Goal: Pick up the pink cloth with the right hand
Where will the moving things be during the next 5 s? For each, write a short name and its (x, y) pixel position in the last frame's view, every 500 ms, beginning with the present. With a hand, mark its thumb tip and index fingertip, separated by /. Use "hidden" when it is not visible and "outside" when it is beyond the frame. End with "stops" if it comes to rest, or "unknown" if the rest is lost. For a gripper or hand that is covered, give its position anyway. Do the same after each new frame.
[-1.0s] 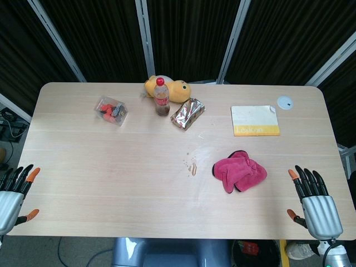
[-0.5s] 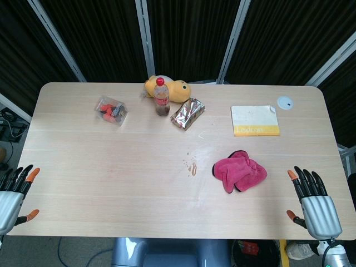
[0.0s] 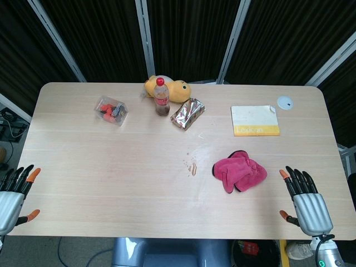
pink cloth: (239, 171) (239, 171) (239, 171) (239, 172) (237, 174) (225, 175) (209, 176) (190, 178) (195, 170) (216, 158) (238, 152)
right robot hand: (280, 211)/(280, 170) (263, 197)/(260, 160) (248, 189)/(246, 157) (243, 184)/(242, 159) (238, 180)/(235, 165) (223, 179)/(220, 162) (204, 181)/(200, 165) (184, 183)/(180, 167) (194, 170)/(191, 155) (219, 159)/(217, 144) (242, 156)/(241, 140)

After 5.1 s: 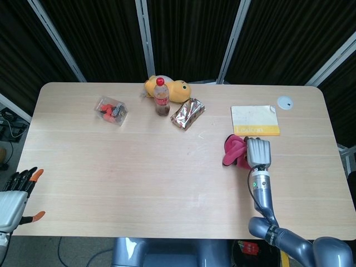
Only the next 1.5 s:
pink cloth: (241, 152) (216, 161) (231, 162) (228, 174)
right robot hand: (245, 156)/(245, 140) (219, 166)/(215, 150) (239, 168)/(236, 151) (242, 180)/(237, 151)

